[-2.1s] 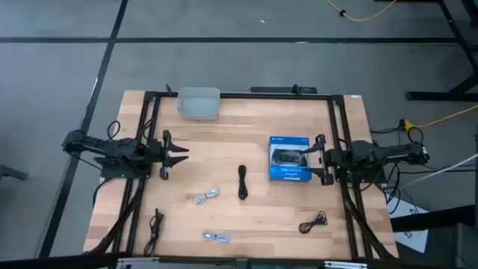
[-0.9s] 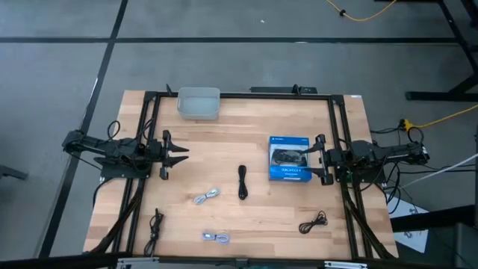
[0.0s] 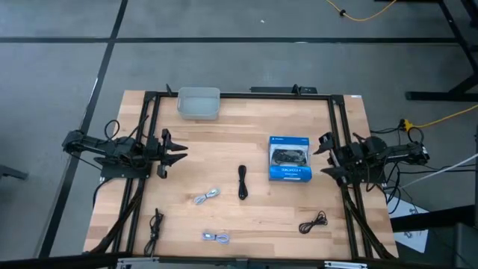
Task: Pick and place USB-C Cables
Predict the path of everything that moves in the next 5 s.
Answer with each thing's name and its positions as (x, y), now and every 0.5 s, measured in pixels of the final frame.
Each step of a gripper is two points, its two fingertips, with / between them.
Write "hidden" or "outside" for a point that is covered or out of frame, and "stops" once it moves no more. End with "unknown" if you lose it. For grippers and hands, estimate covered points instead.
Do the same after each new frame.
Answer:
black bundled cable: (313, 223) (313, 223) (313, 223) (313, 223) (313, 223) (313, 223) (313, 223) (313, 223) hidden hidden (288, 214)
robot's right gripper: (321, 168)/(314, 153) (378, 167)/(364, 152) (343, 165)/(337, 159) (310, 197)/(307, 193) (313, 210)/(315, 206) (314, 214)/(316, 210) (310, 224)/(312, 220) (313, 228)/(313, 223) (317, 224)/(316, 219) (316, 219)/(316, 216) (302, 217)/(302, 215)

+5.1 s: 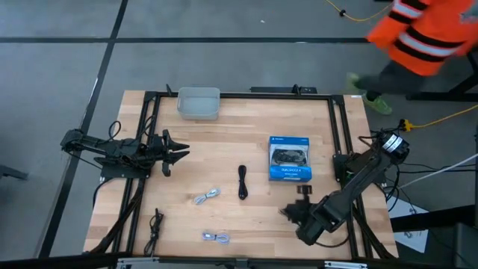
black bundled cable: (288, 214) (253, 174) (219, 131) (208, 99) (203, 82) (200, 94) (204, 105) stops
robot's right gripper: (291, 209)/(291, 207) (264, 155)/(265, 154) (216, 126)/(217, 124) (193, 78)/(194, 76) (197, 79)/(197, 77) (196, 91)/(197, 88) (196, 95)/(199, 85) (213, 111)/(218, 104) (240, 146)/(248, 140) (212, 178)/(216, 168) (207, 189)/(209, 179)

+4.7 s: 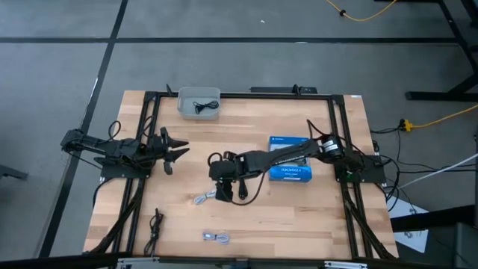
white bundled cable: (206, 197) (206, 197) (206, 197) (206, 197) (206, 197) (206, 182) (205, 158) (204, 136) (201, 121) (199, 107) (197, 98)
robot's right gripper: (216, 185)/(218, 175) (193, 193)/(193, 182) (185, 194)/(184, 183) (206, 200)/(204, 190) (213, 200)/(211, 190) (215, 196)/(214, 188) (204, 180)/(204, 179) (220, 135)/(220, 135) (202, 108)/(202, 108) (206, 108)/(207, 108) (207, 101)/(207, 101)

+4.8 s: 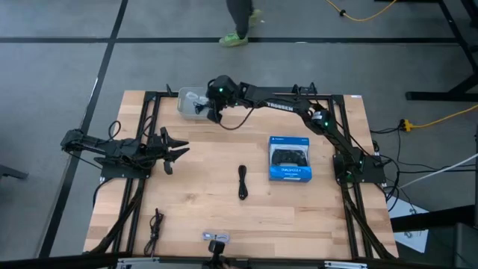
white bundled cable: (197, 98) (196, 98) (199, 106) (202, 111) stops
robot's right gripper: (208, 101)/(208, 101) (205, 103)/(205, 103) (202, 104)/(205, 99) (203, 147)/(204, 144) (220, 194)/(220, 188) (212, 231)/(212, 223) (210, 242)/(210, 236) (217, 240)/(218, 234) (220, 238)/(221, 233) (220, 239)/(220, 233) (216, 243)/(216, 237)

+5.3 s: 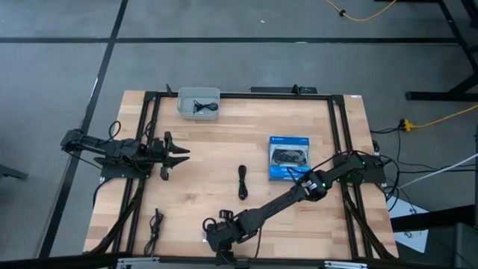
lavender bundled cable: (216, 238) (215, 238) (213, 231) (212, 217) (220, 202) (219, 197) (216, 208) (219, 166) (207, 98) (201, 96) (201, 104)
robot's right gripper: (217, 244)/(217, 238) (218, 240)/(218, 234) (216, 230)/(216, 229) (217, 216)/(217, 216) (226, 202)/(226, 202) (224, 199)/(224, 198) (222, 210)/(222, 210) (222, 168)/(222, 167) (207, 109)/(207, 109) (202, 101)/(203, 99) (195, 97)/(197, 94)

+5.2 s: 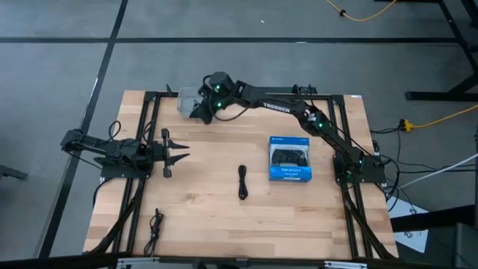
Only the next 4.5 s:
robot's left gripper: (190, 148)/(190, 154) (190, 153)/(190, 158) (190, 154)/(189, 159) (190, 155)/(189, 160) (188, 165)/(186, 169) (190, 168)/(188, 171) (192, 163)/(191, 167) (192, 153)/(192, 158) (174, 170)/(175, 173) (158, 182)/(160, 185)
robot's right gripper: (190, 114)/(191, 113) (222, 129)/(224, 126) (223, 165)/(224, 161) (225, 188)/(227, 184) (236, 196)/(238, 192) (231, 197)/(234, 194) (227, 187)/(229, 183) stops

